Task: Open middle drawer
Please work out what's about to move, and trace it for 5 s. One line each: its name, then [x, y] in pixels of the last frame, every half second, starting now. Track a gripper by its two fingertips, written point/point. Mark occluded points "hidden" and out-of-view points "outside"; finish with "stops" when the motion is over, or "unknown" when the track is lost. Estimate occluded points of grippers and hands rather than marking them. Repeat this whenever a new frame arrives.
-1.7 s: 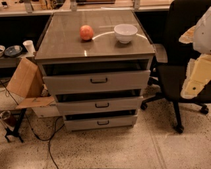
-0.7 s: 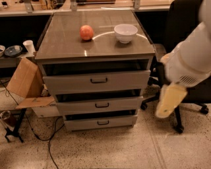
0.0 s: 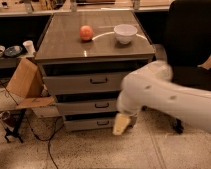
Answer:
gray drawer with black handle: [100, 102] [100, 102] [100, 102] [100, 102] [100, 102] [100, 102] [100, 102] [100, 102] [100, 104] [100, 105] [100, 106]
robot gripper with yellow fingers: [116, 134]/[122, 94] [96, 137]/[102, 101] [89, 136]/[95, 102] [90, 132]/[96, 100] [91, 126]/[97, 98] [93, 123]/[98, 97] [97, 122]/[101, 97] [99, 121]/[103, 100] [102, 116]/[104, 105] [102, 115]/[103, 107] [103, 119]/[105, 107]

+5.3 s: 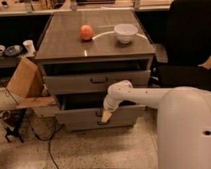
gray drawer with black handle: [100, 107] [100, 107] [100, 107] [100, 107] [100, 107] [100, 108] [101, 109] [101, 112] [101, 114] [101, 115] [101, 116]
robot gripper with yellow fingers: [104, 121]/[106, 107] [106, 127]/[106, 103] [108, 128]/[107, 101] [111, 127]/[109, 100] [117, 129]/[115, 102] [122, 128]/[120, 106] [127, 127]/[125, 111] [126, 124]/[125, 115] [127, 125]/[126, 119] [127, 126]/[126, 120] [128, 129]/[127, 123]

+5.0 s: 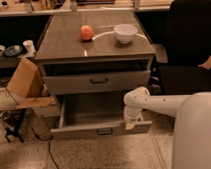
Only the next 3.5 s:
gray drawer with black handle: [101, 116] [102, 117] [102, 117] [102, 118] [102, 120] [102, 123] [102, 125] [102, 125]
robot gripper with yellow fingers: [128, 129]/[127, 123] [129, 136]/[127, 121] [132, 147]/[128, 120] [134, 151]/[129, 123] [133, 147]/[129, 129] [131, 143]/[130, 134] [131, 143]/[130, 138] [131, 143]/[130, 138]

